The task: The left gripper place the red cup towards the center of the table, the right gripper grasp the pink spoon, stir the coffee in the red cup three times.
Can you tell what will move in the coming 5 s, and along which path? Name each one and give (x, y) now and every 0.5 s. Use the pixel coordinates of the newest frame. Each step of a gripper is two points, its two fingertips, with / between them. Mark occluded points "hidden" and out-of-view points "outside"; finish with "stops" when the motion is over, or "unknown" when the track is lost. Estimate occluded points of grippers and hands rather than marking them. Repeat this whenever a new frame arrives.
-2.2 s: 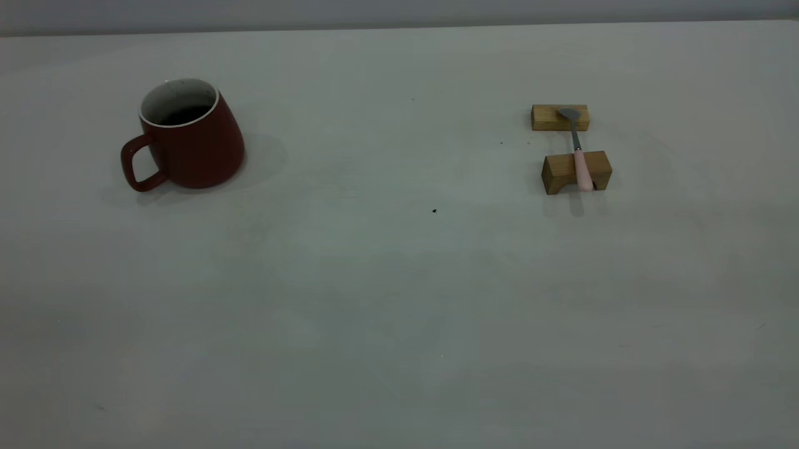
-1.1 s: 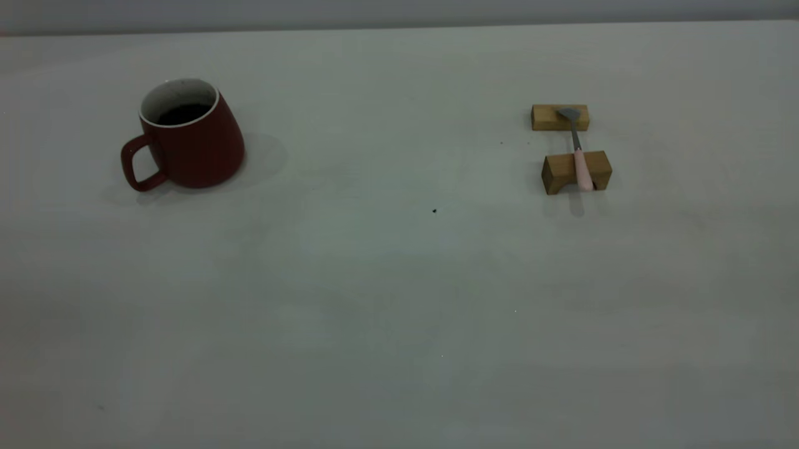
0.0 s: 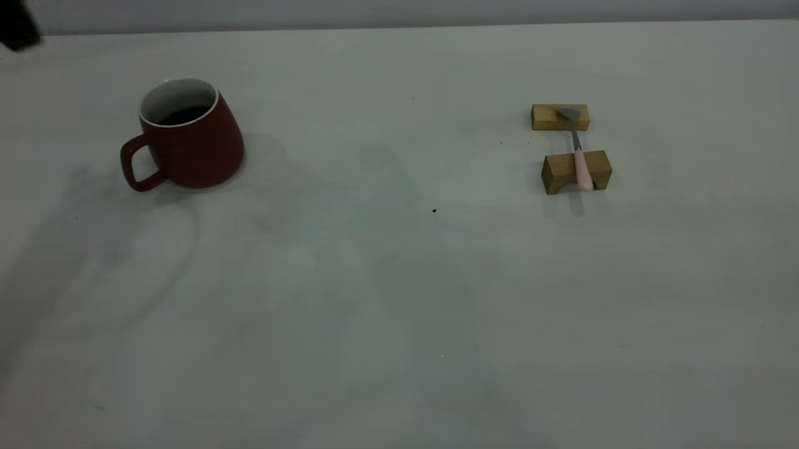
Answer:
red cup: (186, 135) (186, 135) (186, 135) (197, 134) (241, 133) (309, 138) (343, 144) stops
robot's left gripper: outside/(21, 38) (110, 47)/(104, 89) (129, 96)/(121, 136) (146, 107)/(138, 147) (199, 107)/(190, 147) (270, 111)/(265, 152) (292, 91)/(290, 133) outside outside outside outside

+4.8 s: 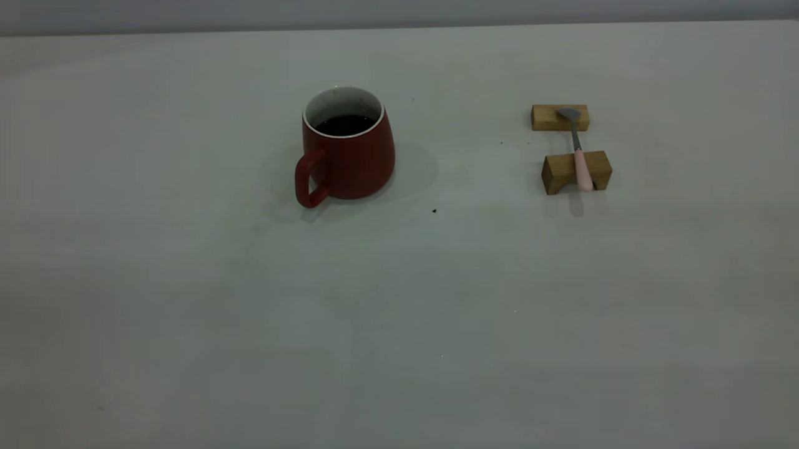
robot's right gripper: outside outside outside outside outside (753, 72)/outside (606, 177)/(662, 170) (587, 183)/(638, 174) (580, 193)/(629, 185) (573, 197)/(620, 190) (582, 194)/(604, 191)

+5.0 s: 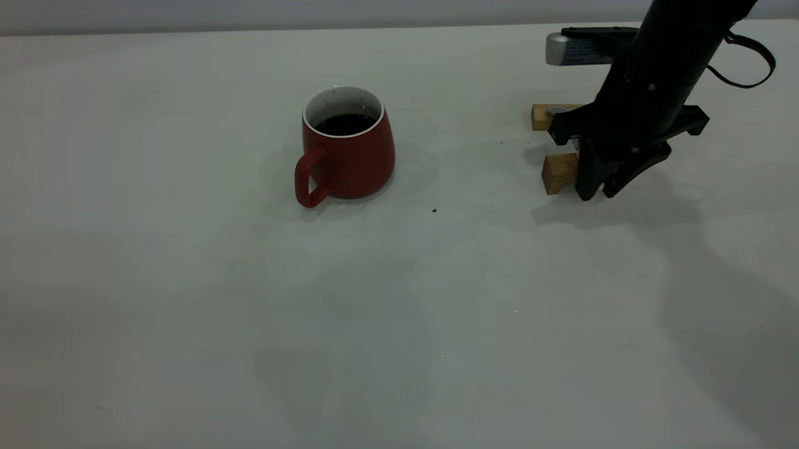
pink-handled spoon: (578, 150) (574, 59) hidden (327, 44) (330, 89) (324, 93) (328, 94) (347, 105) (342, 104) (347, 108) (351, 113)
robot's right gripper: (582, 194)/(604, 191) (590, 100)/(602, 100) outside outside (304, 61)/(301, 72) (312, 40)/(311, 52) (297, 47)/(295, 58) (332, 61)/(331, 73) (292, 65)/(292, 77) (323, 70)/(325, 82) (318, 75)/(318, 86)

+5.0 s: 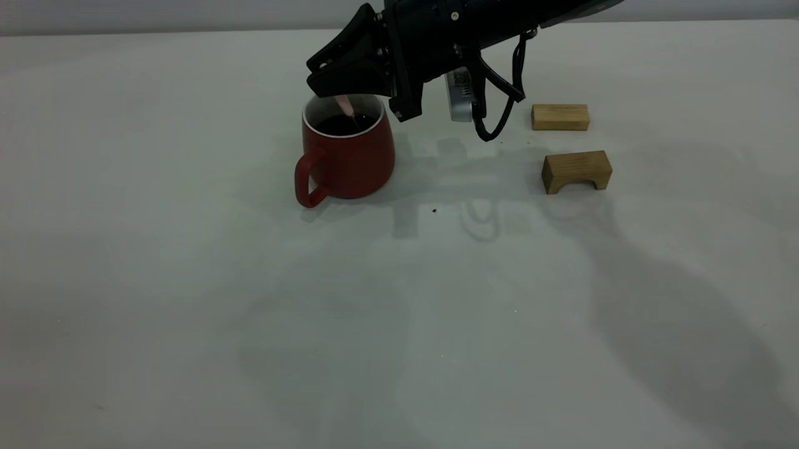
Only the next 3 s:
pink-handled spoon: (351, 114) (320, 112) (325, 107) stops
robot's right gripper: (318, 75)/(318, 86) (313, 81)/(321, 120) (400, 13)/(451, 54) outside outside outside outside

